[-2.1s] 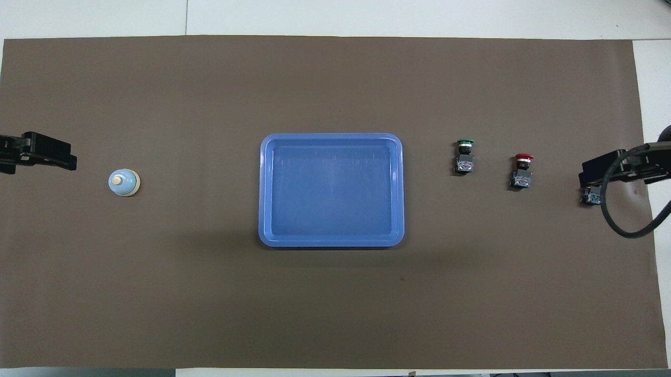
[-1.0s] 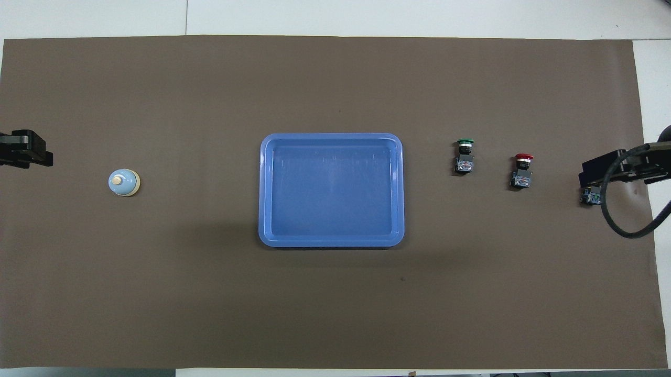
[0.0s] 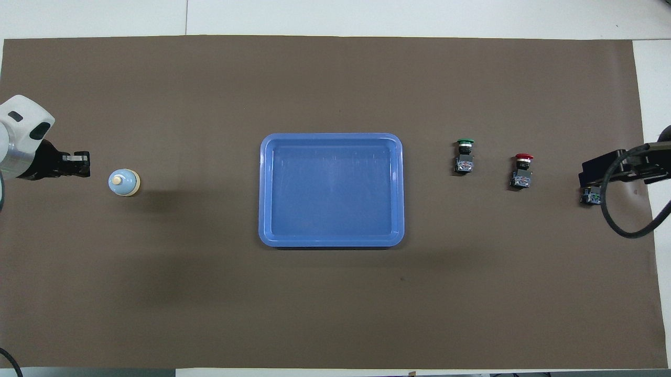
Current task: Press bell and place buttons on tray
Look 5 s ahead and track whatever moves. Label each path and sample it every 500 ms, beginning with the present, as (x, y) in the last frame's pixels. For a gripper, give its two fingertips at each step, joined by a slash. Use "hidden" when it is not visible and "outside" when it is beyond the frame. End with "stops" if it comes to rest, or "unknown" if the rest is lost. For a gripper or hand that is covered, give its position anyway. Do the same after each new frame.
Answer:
robot's left gripper: (81, 171)/(81, 171) (99, 181)/(99, 181) (111, 177)/(111, 177) (78, 169)/(71, 170) (57, 173)/(5, 182) (17, 171)/outside (23, 183)/outside (28, 183)/outside (35, 182)/outside (28, 182)/outside (33, 184)/outside
robot's right gripper: (645, 176)/(585, 180) (645, 176)/(585, 180) (645, 176)/(585, 180) (645, 176)/(585, 180) (645, 176)/(585, 180) (646, 177)/(586, 180) (638, 178)/(578, 182) (567, 165)/(516, 171) (503, 149)/(463, 153) (482, 154)/(448, 156) (471, 157)/(448, 158)

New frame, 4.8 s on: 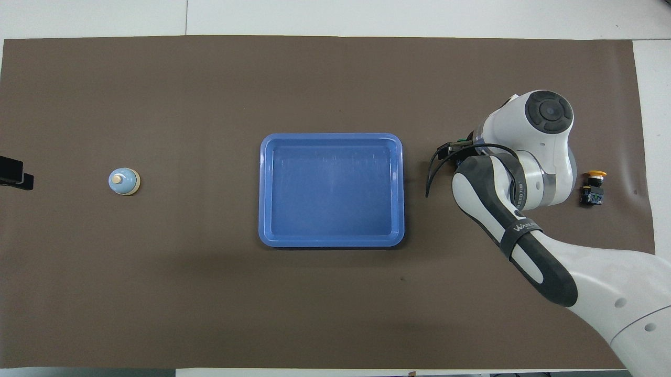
green push button: (464, 157) (459, 156) (461, 153) hidden hidden hidden (363, 190) stops
red push button: hidden hidden hidden (521, 172) (521, 172) (521, 172) (521, 172) (521, 172) (521, 172) (521, 171) (484, 151)
robot's right gripper: (475, 156)/(445, 157) (467, 158)/(451, 159) (465, 151)/(448, 152) (381, 179)/(363, 179) (373, 190)/(356, 190) (394, 184)/(360, 179) (512, 155)/(469, 149) (549, 165)/(510, 160) (540, 181)/(505, 177) (528, 180)/(512, 179) (496, 163)/(478, 162)

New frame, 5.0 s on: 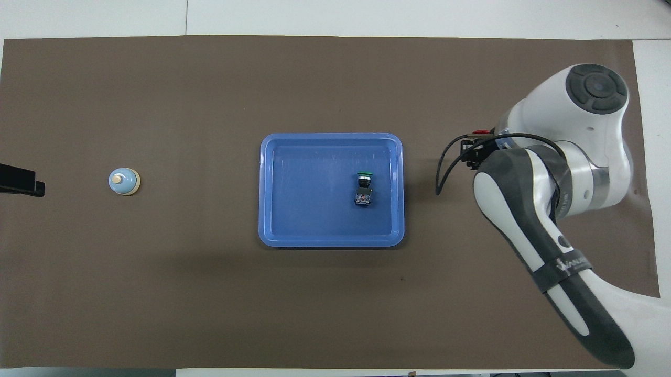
red push button: (480, 149) hidden hidden hidden hidden (327, 194) stops
robot's right gripper: (489, 162)/(471, 161) (392, 181)/(373, 180) (344, 189)/(328, 188) (336, 202)/(321, 201) (361, 196)/(323, 189) (513, 150)/(466, 145) (617, 159)/(573, 158) (626, 182)/(586, 181) (612, 189)/(582, 187) (597, 181)/(581, 181) (516, 153)/(497, 150)

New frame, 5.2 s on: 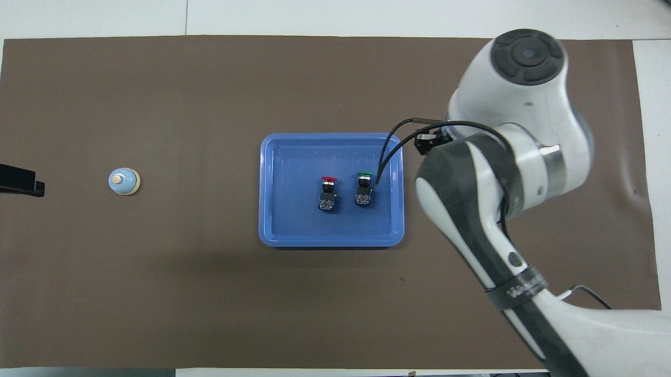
robot's left gripper: (33, 190)/outside (33, 190)/outside (33, 190)/outside (35, 190)/outside (35, 190)/(24, 191) (83, 180)/(83, 180) (104, 175)/(103, 175) (115, 180)/(114, 180) (98, 175)/(98, 175) (45, 191)/(9, 192) (54, 189)/outside
robot's right gripper: (440, 164)/(421, 161) (332, 195)/(316, 191) (305, 201)/(290, 198) (304, 210)/(280, 206) (369, 173)/(328, 161) (514, 136)/(464, 131) (633, 148)/(575, 146) (654, 184)/(592, 181) stops

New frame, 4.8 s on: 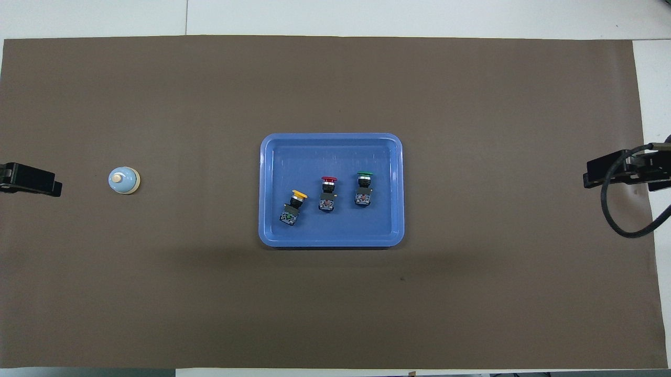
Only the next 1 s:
robot's left gripper: (50, 190)/outside (65, 189)/(9, 188) (66, 175)/(8, 174)

